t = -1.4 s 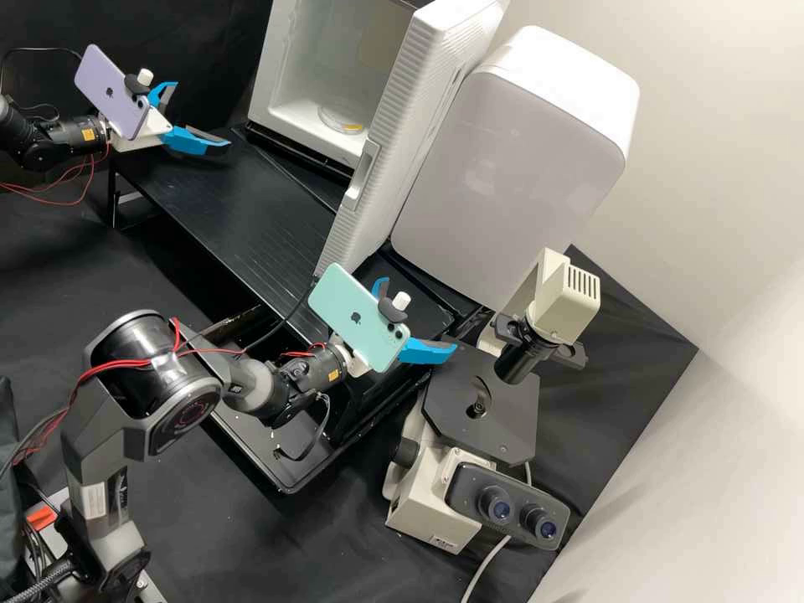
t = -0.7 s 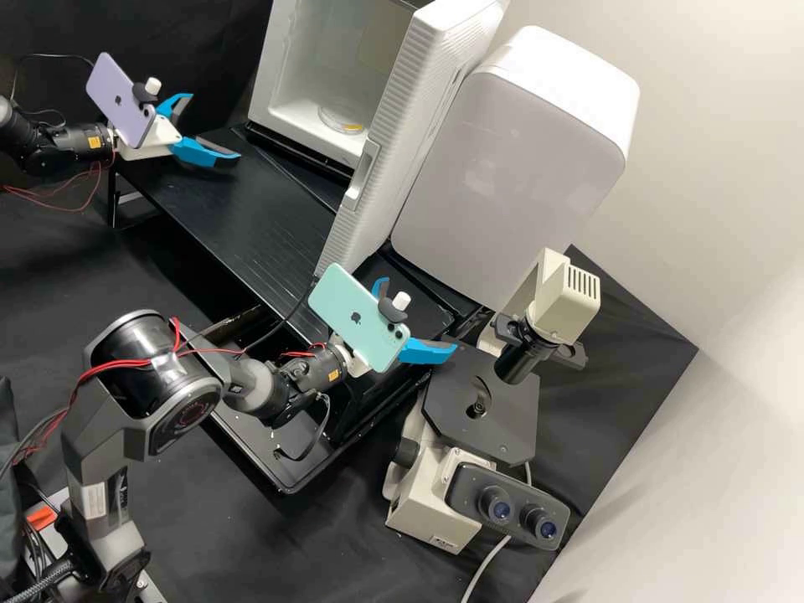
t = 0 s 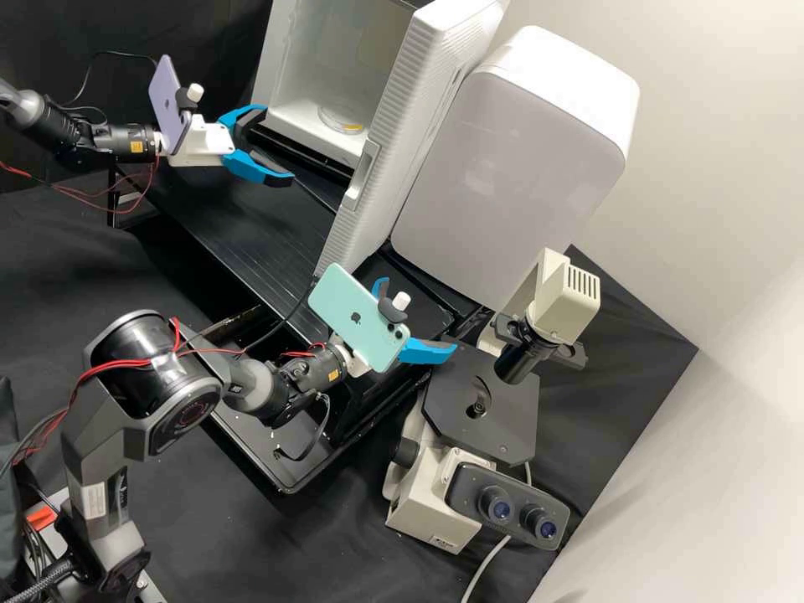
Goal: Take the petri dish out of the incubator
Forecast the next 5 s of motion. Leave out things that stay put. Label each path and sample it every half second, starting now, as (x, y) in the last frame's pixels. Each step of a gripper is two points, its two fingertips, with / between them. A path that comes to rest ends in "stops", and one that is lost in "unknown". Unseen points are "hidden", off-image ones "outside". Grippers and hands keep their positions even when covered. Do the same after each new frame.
robot's left gripper: (282, 179)/(255, 116) (304, 181)/(279, 119) (323, 171)/(292, 118) (345, 162)/(317, 110) (343, 150)/(307, 105) (341, 143)/(300, 101) (351, 129)/(307, 95) (348, 141)/(302, 96) (348, 141)/(301, 97) (354, 137)/(307, 94) (357, 136)/(309, 93)

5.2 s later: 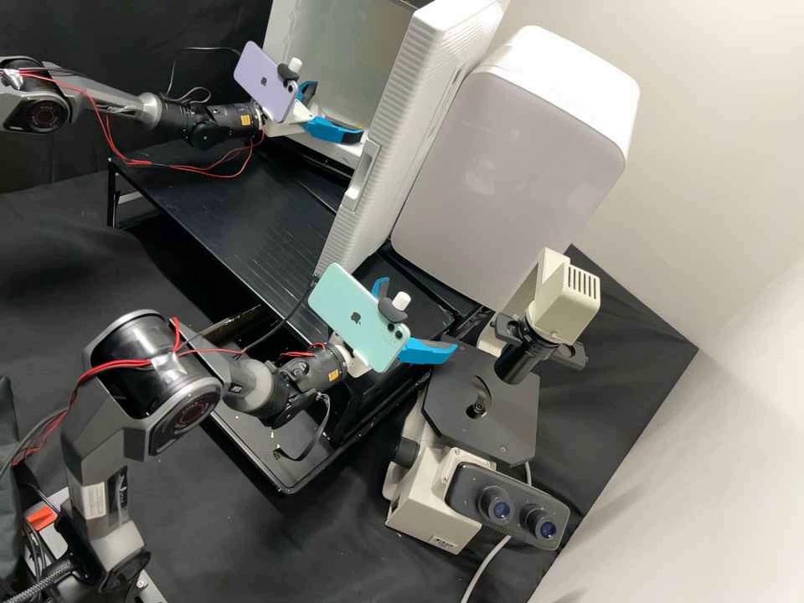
robot's left gripper: (358, 137)/(310, 93) (362, 140)/(315, 96) (361, 138)/(312, 92) (361, 131)/(315, 90) (358, 124)/(337, 104) stops

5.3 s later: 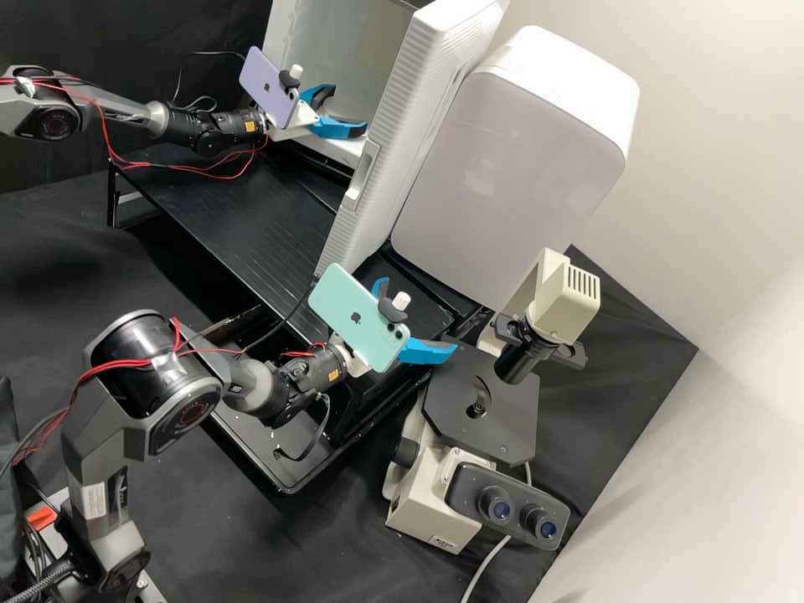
clear petri dish: (342, 117) (330, 126) (306, 153) (298, 166) (294, 170) (295, 171) (295, 170) (294, 166) (296, 166) (302, 167) (303, 167)
robot's left gripper: (356, 126)/(336, 106) (344, 133)/(325, 112) (318, 152)/(302, 129) (293, 186)/(283, 159) (293, 184)/(284, 157) (293, 188)/(281, 159) (299, 187)/(287, 158) (293, 168)/(278, 139) (302, 157)/(285, 130) (313, 177)/(300, 151) (310, 176)/(296, 150)

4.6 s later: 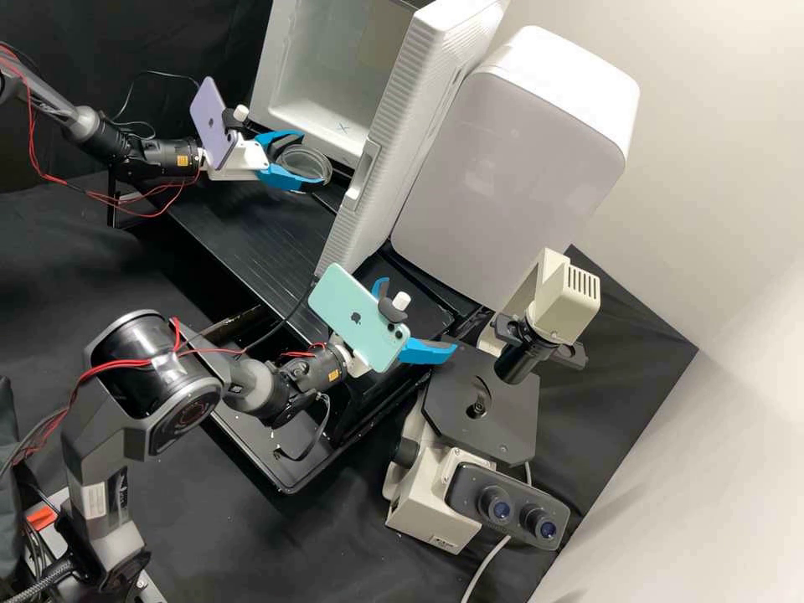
robot's left gripper: (313, 177)/(300, 151) (308, 173)/(294, 147) (309, 176)/(295, 150) (312, 197)/(280, 138) (310, 199)/(279, 140) (308, 202)/(277, 142) (302, 209)/(271, 149) (307, 209)/(275, 149) (309, 206)/(277, 145) (308, 204)/(278, 141) (304, 192)/(273, 123)

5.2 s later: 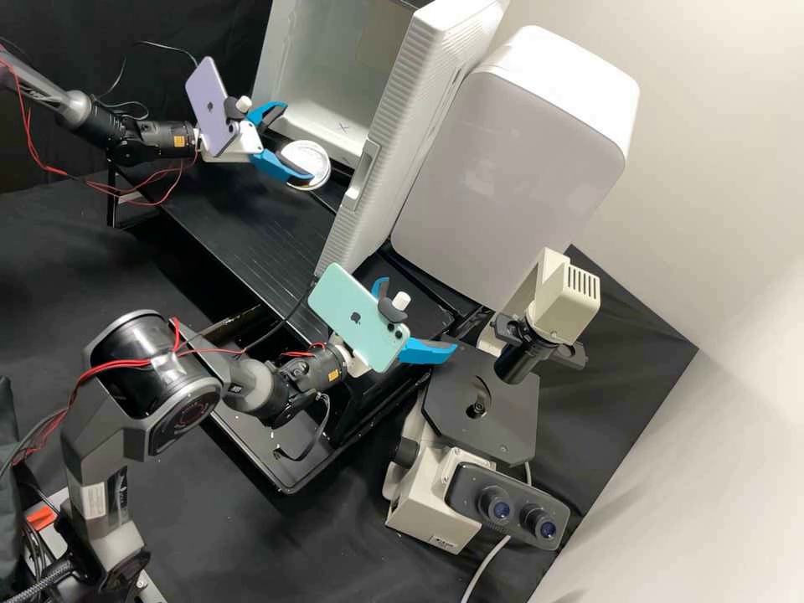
robot's left gripper: (306, 159)/(291, 128) (310, 172)/(276, 103) (309, 191)/(280, 127) (306, 187)/(265, 135) (306, 203)/(268, 146) (306, 210)/(270, 150) (306, 202)/(265, 143) (313, 200)/(270, 140) (315, 200)/(272, 140) (310, 182)/(290, 157) (310, 182)/(290, 157)

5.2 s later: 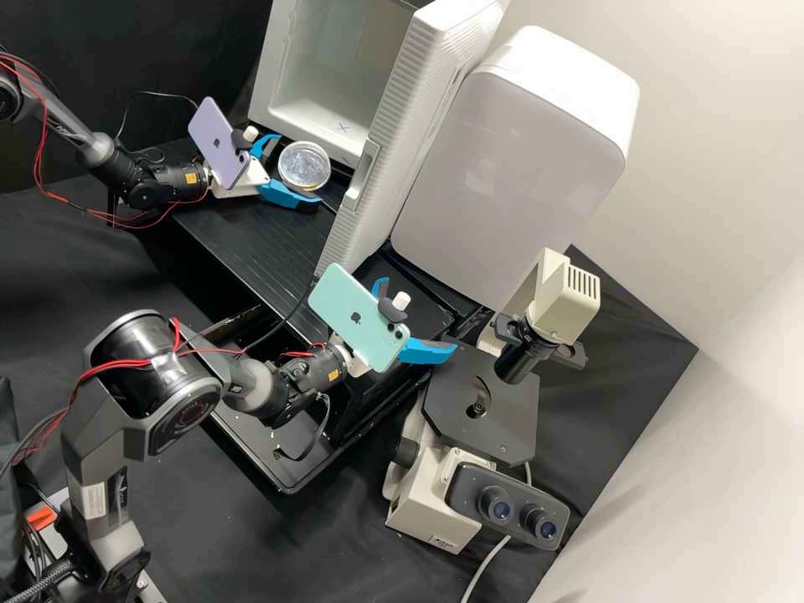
clear petri dish: (304, 166) (304, 166) (304, 166) (304, 166) (306, 170) (307, 173) (307, 174) (306, 175) (293, 175) (275, 176) (266, 183)
robot's left gripper: (310, 182)/(290, 157) (309, 183)/(289, 158) (308, 186)/(288, 160) (307, 186)/(288, 160) (308, 191)/(289, 165) (308, 191)/(289, 165) (308, 191)/(289, 165) (302, 191)/(283, 166) (289, 189)/(270, 166) (270, 187)/(250, 167) (253, 188)/(236, 168)

